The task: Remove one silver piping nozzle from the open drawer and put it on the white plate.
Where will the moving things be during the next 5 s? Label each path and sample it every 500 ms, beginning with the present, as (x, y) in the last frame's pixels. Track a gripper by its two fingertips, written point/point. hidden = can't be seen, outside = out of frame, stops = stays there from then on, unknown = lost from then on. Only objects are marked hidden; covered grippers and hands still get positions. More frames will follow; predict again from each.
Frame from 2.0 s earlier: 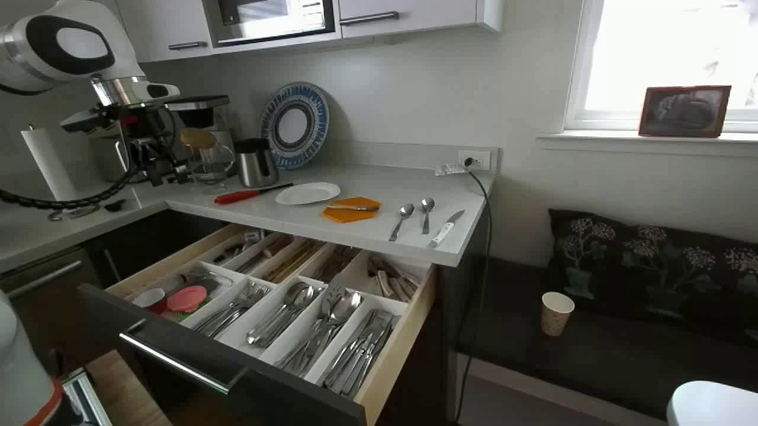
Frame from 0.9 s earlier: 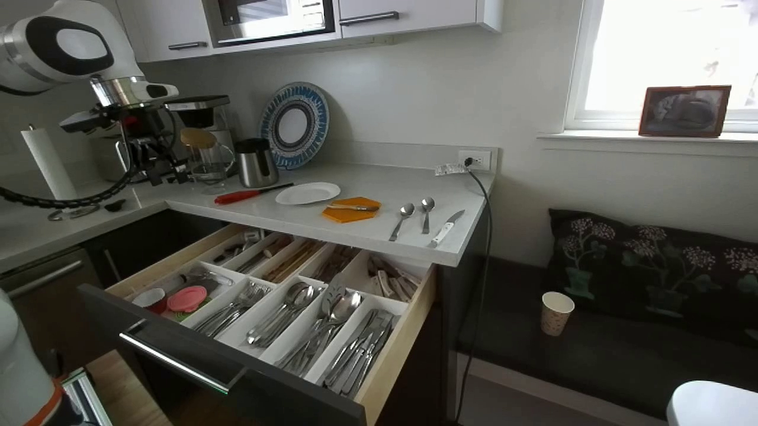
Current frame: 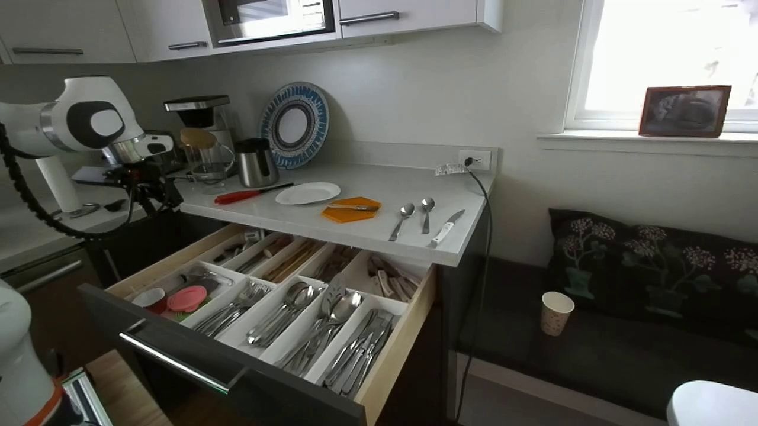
gripper: (180, 217)/(156, 215) (197, 236)/(171, 233) (204, 240)/(178, 238) (207, 241)/(180, 239) (225, 240)/(199, 241) (231, 242)/(210, 243) (238, 246)/(225, 248) (234, 253)/(224, 254) stops

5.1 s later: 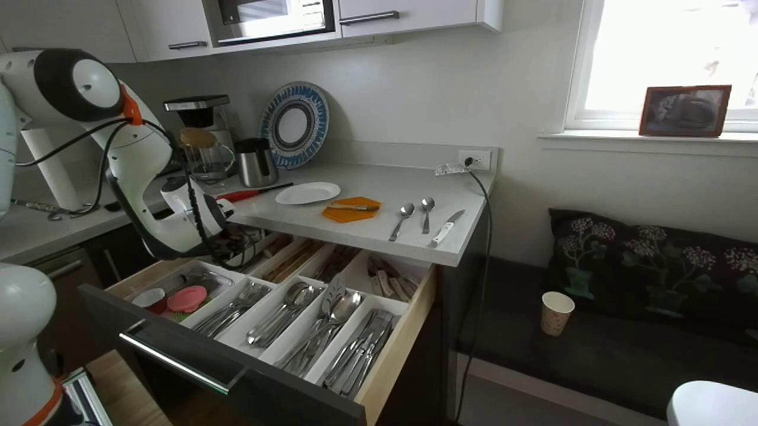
silver piping nozzle: hidden hidden hidden hidden (223, 231) (224, 213) (252, 187) (278, 184) (288, 189) stops
gripper: (238, 255)/(228, 256) (234, 258)/(227, 258) (230, 259)/(222, 260) (229, 246)/(221, 246) (215, 239)/(206, 239) (219, 214)/(211, 213) (254, 190)/(247, 188) (281, 184)/(275, 181) (292, 191)/(288, 187) stops

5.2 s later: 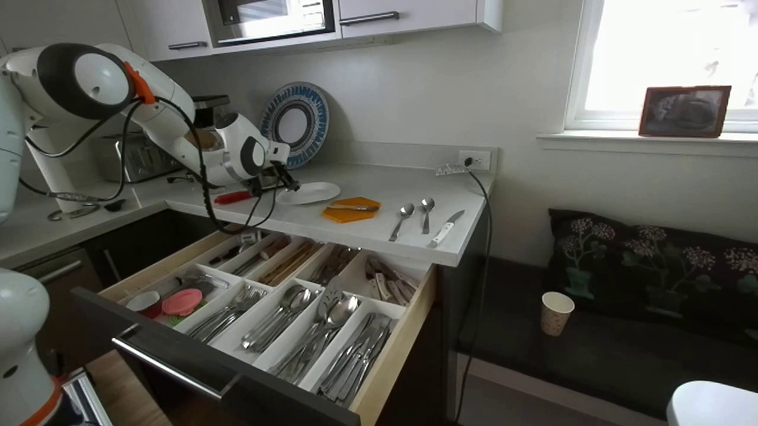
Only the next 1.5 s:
gripper: (297, 189)/(294, 185) (300, 196)/(296, 191) (300, 186)/(288, 175) (267, 166)/(249, 159)

